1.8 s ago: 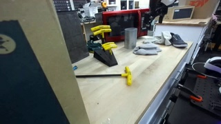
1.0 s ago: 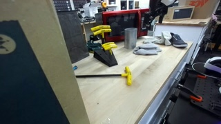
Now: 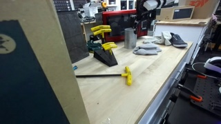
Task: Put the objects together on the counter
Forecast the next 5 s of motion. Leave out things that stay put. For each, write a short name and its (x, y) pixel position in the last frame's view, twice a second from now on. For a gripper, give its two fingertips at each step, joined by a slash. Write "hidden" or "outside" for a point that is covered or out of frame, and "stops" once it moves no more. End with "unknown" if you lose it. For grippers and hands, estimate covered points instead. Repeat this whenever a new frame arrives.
gripper: (147, 28)/(135, 33) (132, 28)/(118, 30) (120, 28)/(106, 27) (109, 24)/(96, 20) (105, 27)/(93, 23) (102, 29)/(96, 26) (98, 28)/(96, 27) (99, 28)/(96, 27) (101, 21)/(98, 20) (102, 17)/(97, 16) (107, 19)/(96, 16)

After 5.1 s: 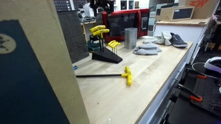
large yellow T-handle hex key: (99, 37) (99, 37) (99, 37) (99, 37) (97, 37) (97, 36) (100, 33) (102, 30) (104, 28) (104, 24) (104, 18)
medium yellow T-handle hex key: (102, 39) (102, 39) (102, 39) (102, 39) (100, 39) (101, 39) (104, 37) (107, 35) (109, 33) (108, 34) (106, 37)
black hex key stand: (106, 56) (106, 56) (106, 56) (106, 56) (105, 55) (106, 55) (111, 54) (115, 53) (117, 50) (116, 51) (113, 53)
gripper: (107, 20)/(96, 17) (107, 25)/(96, 22) (105, 26)/(95, 23) (101, 30)/(94, 27) (97, 29)/(94, 28) (96, 29)/(94, 28) (98, 27)/(95, 26) (102, 20)/(98, 20) (103, 16)/(100, 15) (101, 24)/(98, 23) (103, 16)/(100, 14)

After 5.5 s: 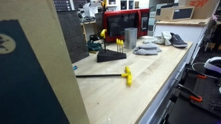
large yellow T-handle hex key: (104, 12) (125, 16) (147, 19) (166, 22) (166, 20) (159, 23) (153, 30) (149, 40) (148, 45) stops
gripper: outside outside (149, 3)/(144, 3) (164, 15)/(160, 17) (165, 15)/(161, 17) (157, 17)/(154, 19) (152, 24)/(149, 26) (150, 31)/(148, 33) (150, 33)/(144, 37) (151, 27)/(139, 34) (150, 14)/(135, 16)

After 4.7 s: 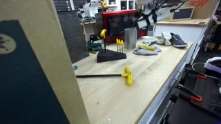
gripper: (150, 23)/(137, 28) (146, 14)/(131, 15) (137, 17)/(122, 15) (136, 18)/(122, 16) (128, 14)/(114, 11) (117, 20)/(103, 17) (107, 25)/(94, 21) (111, 27)/(98, 24) stops

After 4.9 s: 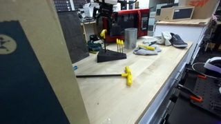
medium yellow T-handle hex key: (104, 39) (104, 39) (104, 39) (104, 39) (104, 40) (104, 40) (103, 40) (100, 40) (99, 39) (97, 37) (97, 31)
black hex key stand: (110, 56) (110, 56) (110, 56) (111, 56) (111, 57) (112, 57) (111, 58) (108, 58) (107, 59) (105, 59) (105, 59)
gripper: (110, 28)/(98, 25) (110, 28)/(98, 25) (110, 29)/(98, 26) (110, 33)/(97, 31) (107, 36)/(99, 35) (105, 37)/(102, 37) (104, 38)/(101, 38) (101, 36)/(98, 36) (100, 36)/(97, 36) (97, 32)/(94, 32) (97, 26)/(94, 26)

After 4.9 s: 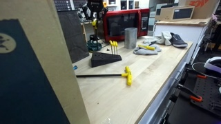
large yellow T-handle hex key: (148, 46) (148, 46) (148, 46) (148, 46) (148, 46) (148, 46) (148, 46) (148, 46) (148, 46) (151, 46) (153, 46)
medium yellow T-handle hex key: (96, 32) (105, 25) (118, 25) (133, 28) (149, 31) (149, 32) (146, 33) (144, 35) (143, 39) (149, 41) (155, 39)
gray cloth: (147, 49) (147, 49) (147, 49) (147, 49) (147, 49) (147, 49) (147, 49) (147, 49) (147, 49) (151, 50) (154, 50)
gripper: (97, 27)/(94, 27) (106, 20)/(103, 20) (118, 21)/(115, 22) (132, 32)/(130, 33) (148, 30)/(146, 32) (152, 25)/(151, 27) (144, 31)/(143, 33) (142, 33)/(140, 34) (142, 39)/(140, 41) (146, 40)/(145, 42) (154, 37)/(153, 39)

